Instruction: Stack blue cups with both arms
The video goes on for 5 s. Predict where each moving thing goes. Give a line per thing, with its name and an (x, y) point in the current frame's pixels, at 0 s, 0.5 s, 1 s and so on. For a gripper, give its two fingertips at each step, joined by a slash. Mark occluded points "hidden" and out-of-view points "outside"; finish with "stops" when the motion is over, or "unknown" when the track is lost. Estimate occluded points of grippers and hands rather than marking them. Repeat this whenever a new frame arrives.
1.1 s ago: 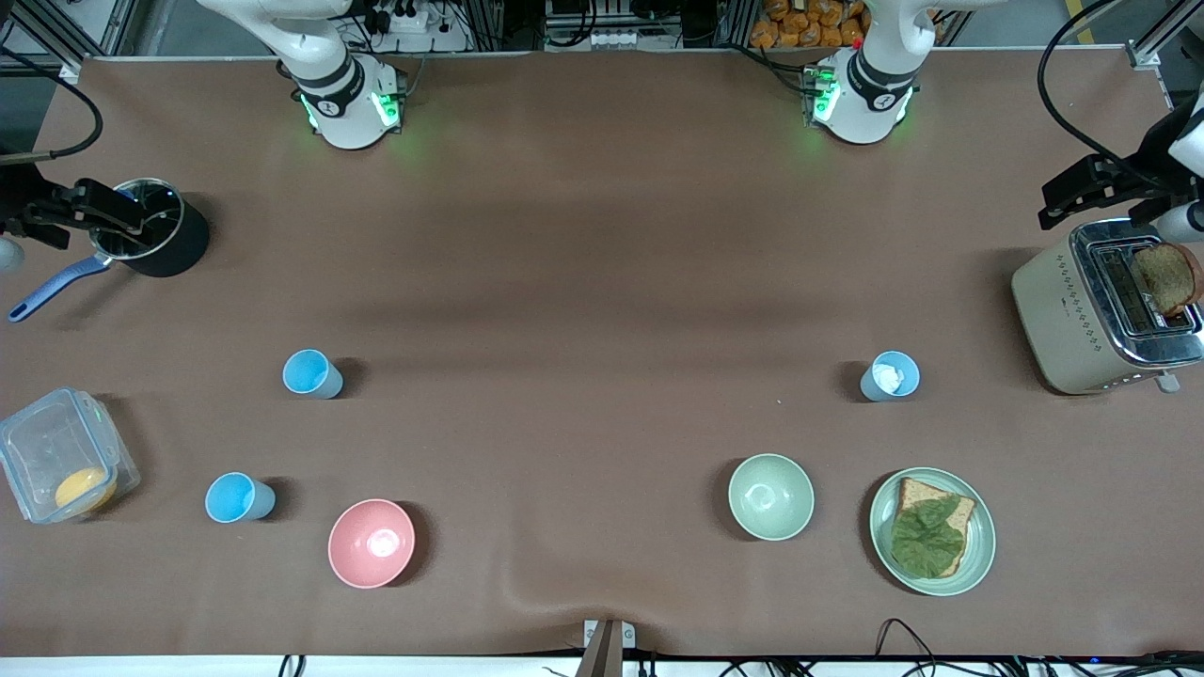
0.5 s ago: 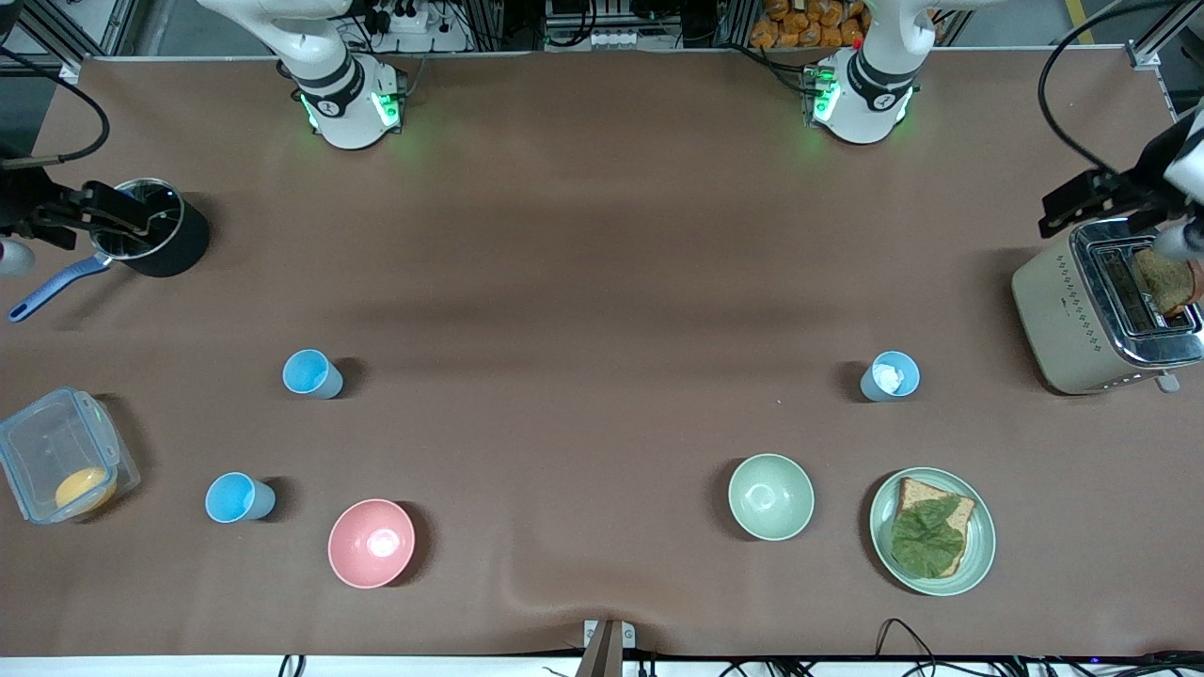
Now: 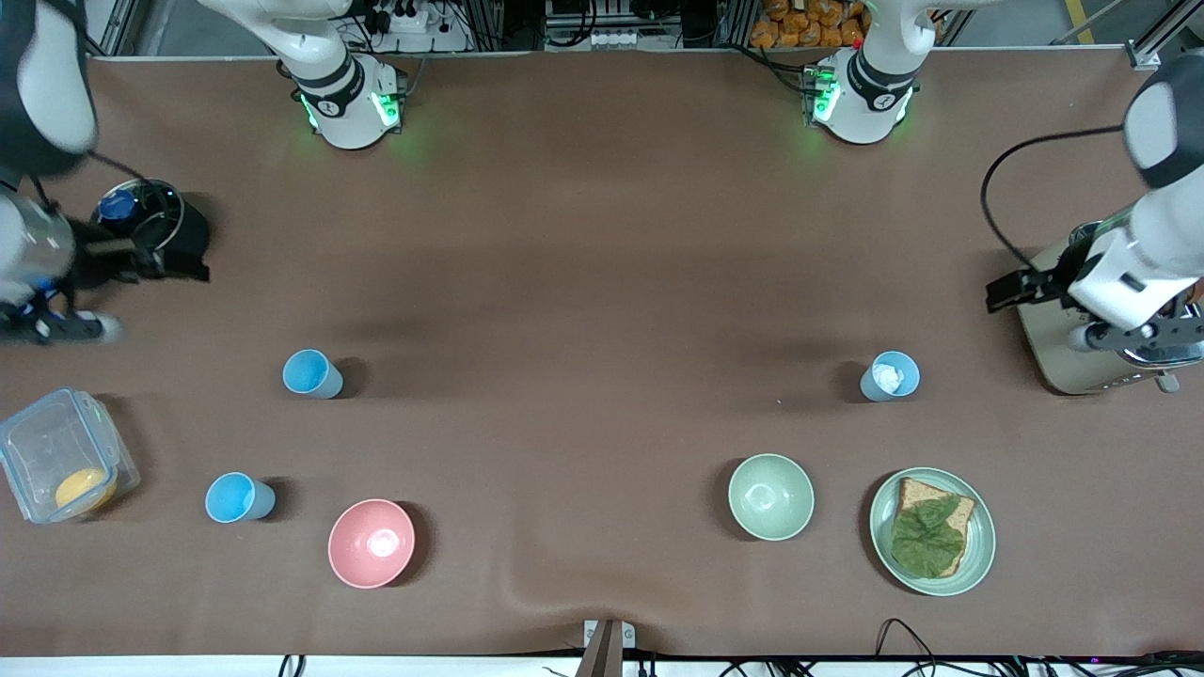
blue cup: (312, 374) (312, 374) (313, 374) (314, 374) (321, 371) (317, 364) (383, 358) (451, 331) (518, 301) (559, 285) (580, 280)
blue cup with white contents: (890, 376) (890, 376) (890, 375) (890, 373) (859, 369) (736, 341) (630, 296) (610, 292) (599, 292) stops
robot's left gripper: (993, 308)/(1060, 303) (947, 342)/(1004, 337) (913, 360)/(965, 357) (901, 368)/(931, 367) (877, 369)/(879, 369) (748, 341)/(750, 341) (641, 291)/(642, 291) (605, 289)/(616, 284) (616, 298)/(662, 276) (812, 313)/(868, 280) (1002, 271)/(1071, 245)
robot's right gripper: (141, 277)/(206, 275) (216, 341)/(269, 341) (247, 356)/(297, 356) (267, 372)/(310, 372) (300, 370)/(305, 369) (296, 362)/(297, 362) (363, 354)/(365, 355) (430, 337)/(431, 338) (499, 296)/(501, 297) (552, 272)/(554, 272) (574, 265)/(576, 265)

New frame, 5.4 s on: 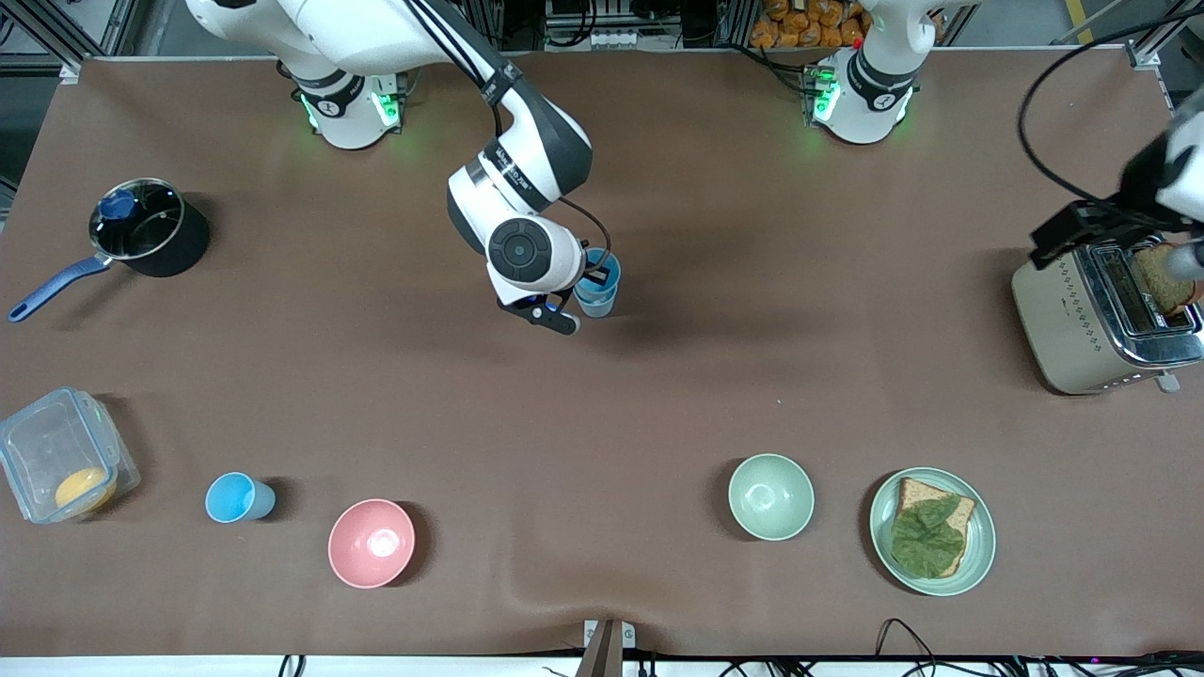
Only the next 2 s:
robot's left gripper: (1037, 263)/(1113, 244) (1057, 262)/(1136, 244) (1040, 243)/(1120, 227) (1030, 227)/(1113, 218) (1029, 226)/(1112, 218)
robot's right gripper: (578, 263)/(581, 265) (524, 286)/(563, 304) (339, 326)/(396, 340) (136, 277)/(205, 279) (71, 243)/(149, 241)

